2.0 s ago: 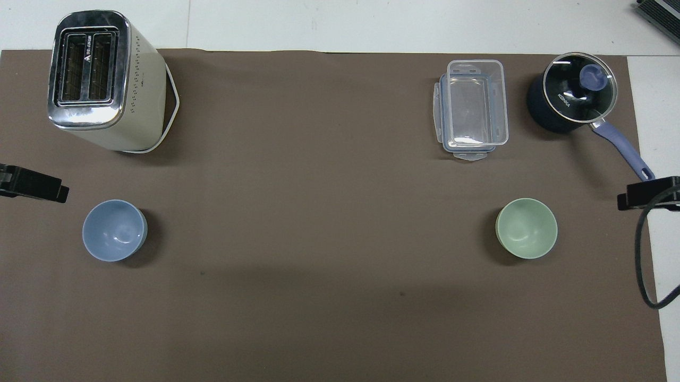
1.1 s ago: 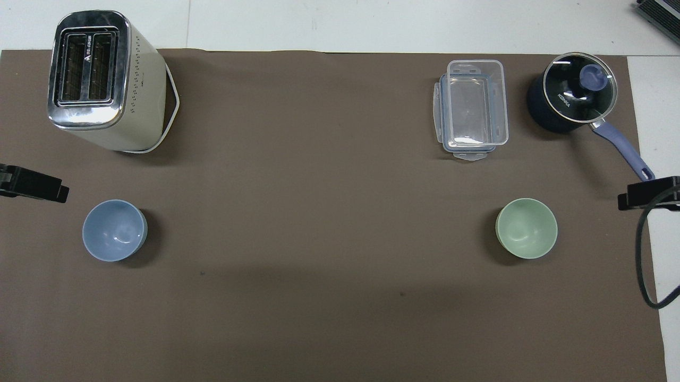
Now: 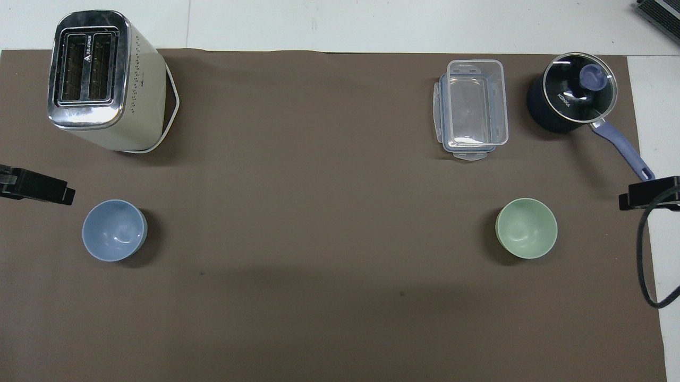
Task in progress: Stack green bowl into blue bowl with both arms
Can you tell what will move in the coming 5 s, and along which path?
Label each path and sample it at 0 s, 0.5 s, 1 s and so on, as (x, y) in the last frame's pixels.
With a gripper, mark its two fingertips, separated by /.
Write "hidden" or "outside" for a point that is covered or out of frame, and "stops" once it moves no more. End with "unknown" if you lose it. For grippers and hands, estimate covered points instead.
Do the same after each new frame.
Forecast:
blue bowl: (114, 230) (114, 230) (114, 230) (114, 230) (114, 230) (114, 230) (114, 230) (130, 226) (185, 211) (247, 211) (337, 226)
left gripper: (74, 191)/(71, 204) (73, 191)/(70, 204) (57, 217)/(53, 226) (58, 223)/(53, 231) (92, 223)/(85, 228) (107, 224)/(98, 228) (109, 225)/(101, 228) (116, 222)/(110, 224) (168, 210)/(162, 212) (228, 210)/(223, 212) (325, 227)/(320, 230)

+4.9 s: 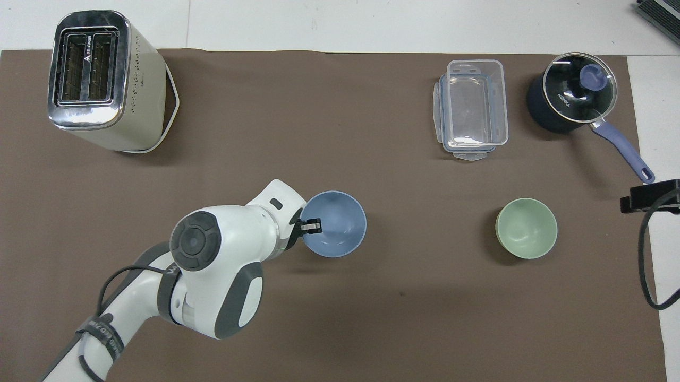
blue bowl: (333, 224) (357, 238) (358, 245) stops
green bowl: (527, 228) (527, 228) (527, 228) (527, 228) (527, 228) (527, 228) (527, 228) (527, 228) (527, 228) (522, 221) (517, 211)
left gripper: (321, 225)/(316, 228) (347, 240)/(342, 242) (347, 240)/(341, 243) (322, 231)/(318, 237) (259, 208)/(258, 219) (148, 190)/(146, 202) (98, 183)/(96, 196) (88, 179)/(85, 192) (74, 179)/(71, 192) (66, 179)/(63, 192) (65, 179)/(62, 192)
right gripper: (622, 198)/(622, 211) (622, 199)/(622, 212) (622, 199)/(622, 212) (622, 199)/(622, 212) (621, 200)/(622, 213) (601, 201)/(602, 213) (578, 202)/(579, 211) (542, 198)/(545, 207) (534, 204)/(538, 211) (533, 207)/(537, 212) (538, 205)/(541, 208)

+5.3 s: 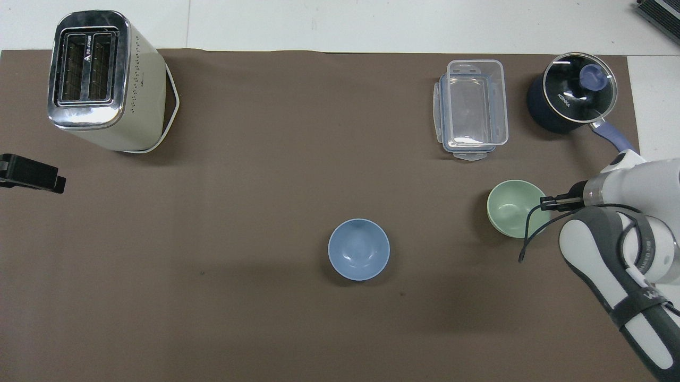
green bowl: (518, 209) (502, 189) (439, 203) (380, 220) (365, 232) (360, 243) (358, 247) stops
right gripper: (540, 202)/(543, 205) (529, 184)/(532, 188) (462, 199)/(465, 203) (399, 217)/(403, 222) (381, 231)/(385, 235) (374, 244)/(378, 247) (371, 247)/(375, 250) (371, 247)/(375, 250) (370, 246)/(375, 252) (372, 229)/(376, 237) (420, 203)/(422, 212)

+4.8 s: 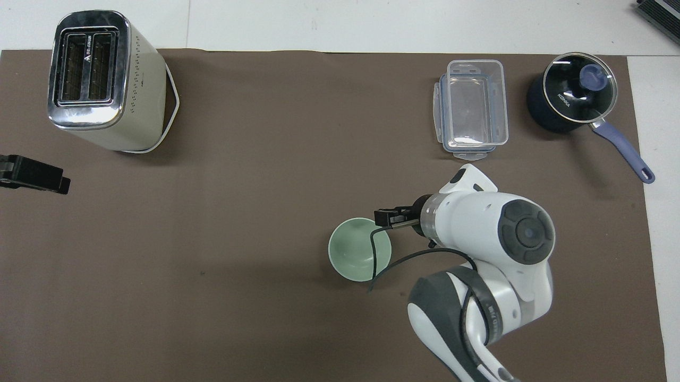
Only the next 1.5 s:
right gripper: (374, 214)/(377, 223) (475, 189)/(476, 199) (551, 178)/(550, 188) (603, 177)/(603, 189)

